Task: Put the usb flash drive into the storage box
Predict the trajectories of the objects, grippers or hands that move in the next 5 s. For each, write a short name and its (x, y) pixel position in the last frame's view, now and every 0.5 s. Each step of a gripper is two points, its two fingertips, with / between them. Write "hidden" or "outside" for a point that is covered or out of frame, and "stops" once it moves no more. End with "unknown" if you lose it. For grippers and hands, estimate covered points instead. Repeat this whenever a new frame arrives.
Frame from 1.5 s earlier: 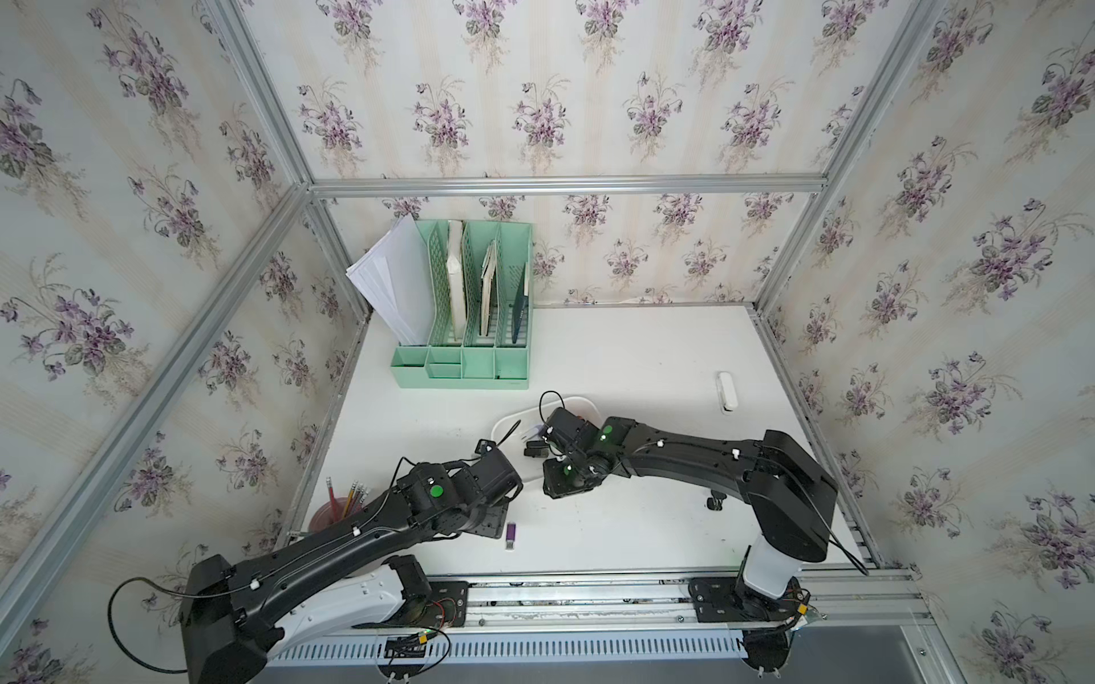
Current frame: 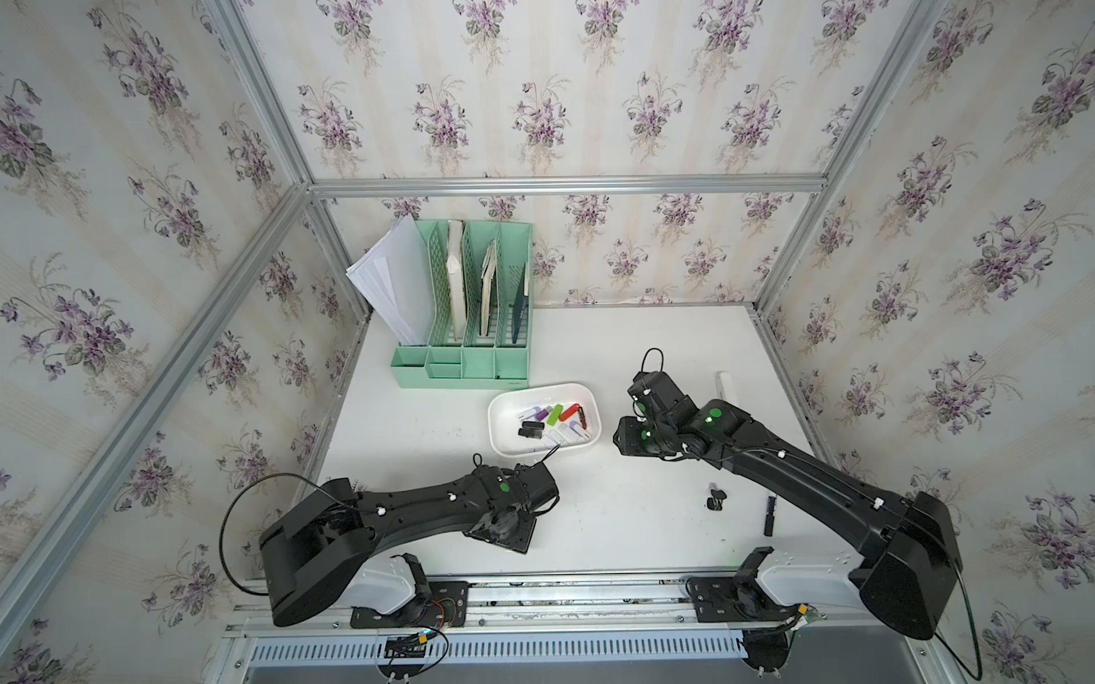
robot's left gripper: (495, 532)/(521, 540) (505, 534)/(520, 539) (507, 534)/(519, 538) (503, 526)/(514, 530) (499, 528)/(514, 533) (502, 533)/(514, 537) (505, 533)/(513, 535) (515, 478)/(524, 482) (523, 426)/(532, 430) (513, 431)/(521, 434) (504, 426)/(520, 434)
robot's right gripper: (615, 439)/(632, 440) (616, 439)/(632, 440) (616, 439)/(633, 440) (616, 440)/(633, 440) (617, 439)/(633, 440) (617, 440)/(634, 440) (619, 441)/(636, 442) (626, 434)/(642, 436) (638, 417)/(653, 419) stops

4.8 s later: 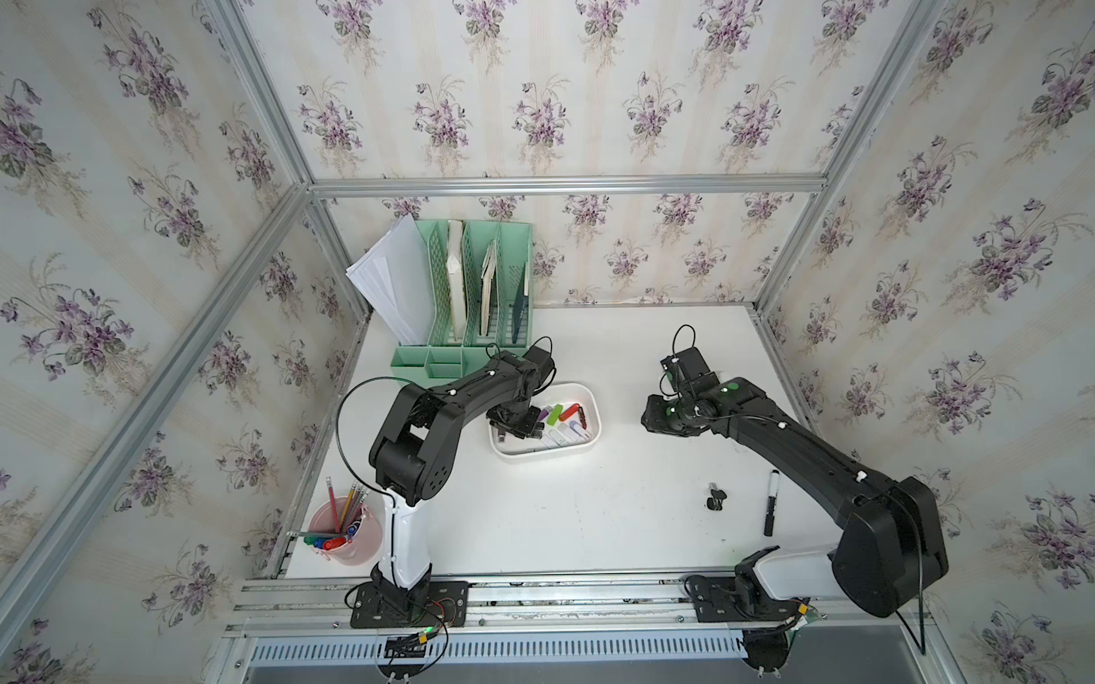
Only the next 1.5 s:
robot's left gripper: (504, 429)/(518, 435) (488, 396)/(530, 407) (395, 419)/(441, 413) (390, 409)/(434, 403)
robot's right gripper: (643, 420)/(658, 423) (649, 414)/(675, 417) (693, 419)/(738, 425) (708, 401)/(752, 411)

